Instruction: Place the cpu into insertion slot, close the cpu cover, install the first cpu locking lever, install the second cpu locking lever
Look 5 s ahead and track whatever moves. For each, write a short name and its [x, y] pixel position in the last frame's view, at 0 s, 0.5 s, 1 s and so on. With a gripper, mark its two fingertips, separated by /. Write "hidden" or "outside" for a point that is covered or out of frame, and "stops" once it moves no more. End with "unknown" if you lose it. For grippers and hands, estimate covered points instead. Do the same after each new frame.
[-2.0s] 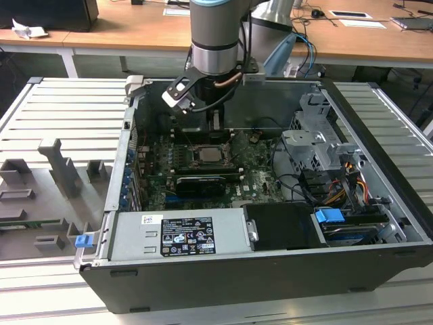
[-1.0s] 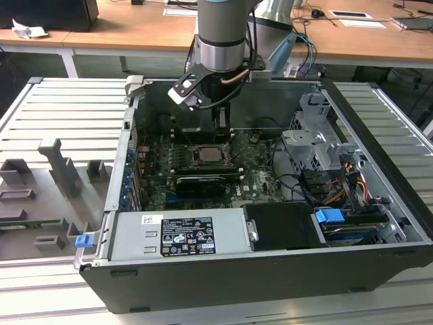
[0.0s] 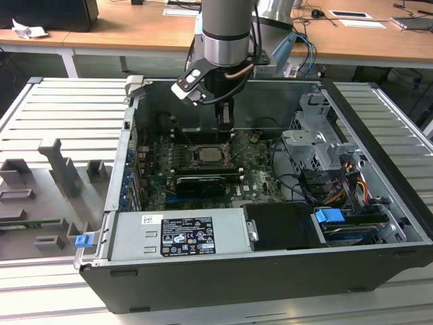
gripper: [223, 140]/[223, 140] [224, 139]/[224, 139] [229, 139]/[229, 139] [233, 139]/[233, 139] [236, 138]/[236, 138] [239, 136]/[239, 136] [245, 136]/[245, 136] [253, 137]/[253, 137] [256, 141]/[256, 141] [253, 142]/[253, 142] [250, 142]/[250, 142]

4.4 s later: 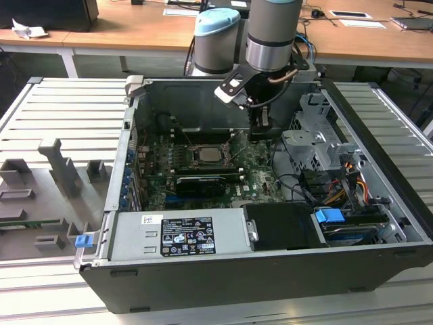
metal CPU socket cover: [236, 146] [235, 145] [233, 144] [231, 143] [230, 143] [228, 142] [221, 146] [210, 153] stops
gripper: [254, 142]/[254, 142] [250, 142]/[250, 142] [248, 142]/[248, 142] [245, 142]/[245, 142] [242, 142]/[242, 142] [239, 142]/[239, 142] [235, 142]/[235, 142] [230, 142]/[230, 142] [225, 143]/[225, 143] [221, 147]/[221, 147] [215, 148]/[215, 148]

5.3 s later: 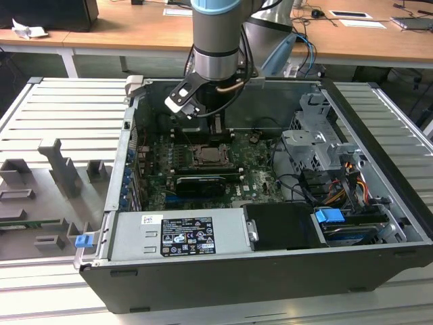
gripper: [214, 148]/[214, 148] [213, 148]/[213, 148] [212, 148]/[212, 148] [212, 145]/[212, 145] [213, 140]/[213, 140] [213, 133]/[213, 133] stops

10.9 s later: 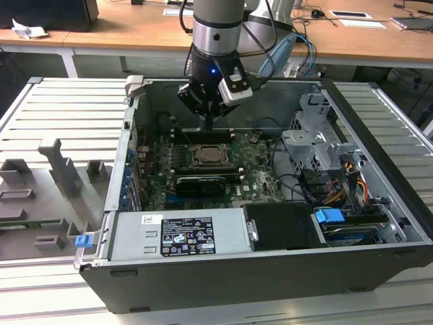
gripper: [208, 131]/[208, 131] [207, 131]/[207, 131] [200, 134]/[199, 134] [192, 135]/[191, 135] [187, 136]/[186, 136] [185, 136]/[184, 136] [182, 136]/[182, 136] [178, 137]/[178, 137] stops

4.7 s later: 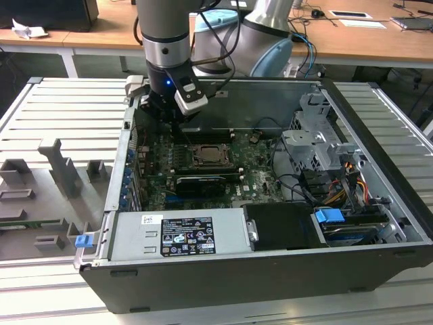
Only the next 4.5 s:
thin metal CPU locking lever: [187, 138] [187, 138] [187, 138] [187, 138] [188, 138] [190, 138] [192, 138] [197, 138] [202, 139] [206, 139]
gripper: [176, 137]/[176, 137] [175, 136]/[175, 136] [175, 135]/[174, 135] [174, 134]/[174, 134] [176, 134]/[176, 134] [181, 134]/[180, 134] [185, 134]/[184, 134] [188, 134]/[188, 134] [198, 135]/[198, 135] [202, 134]/[201, 134]

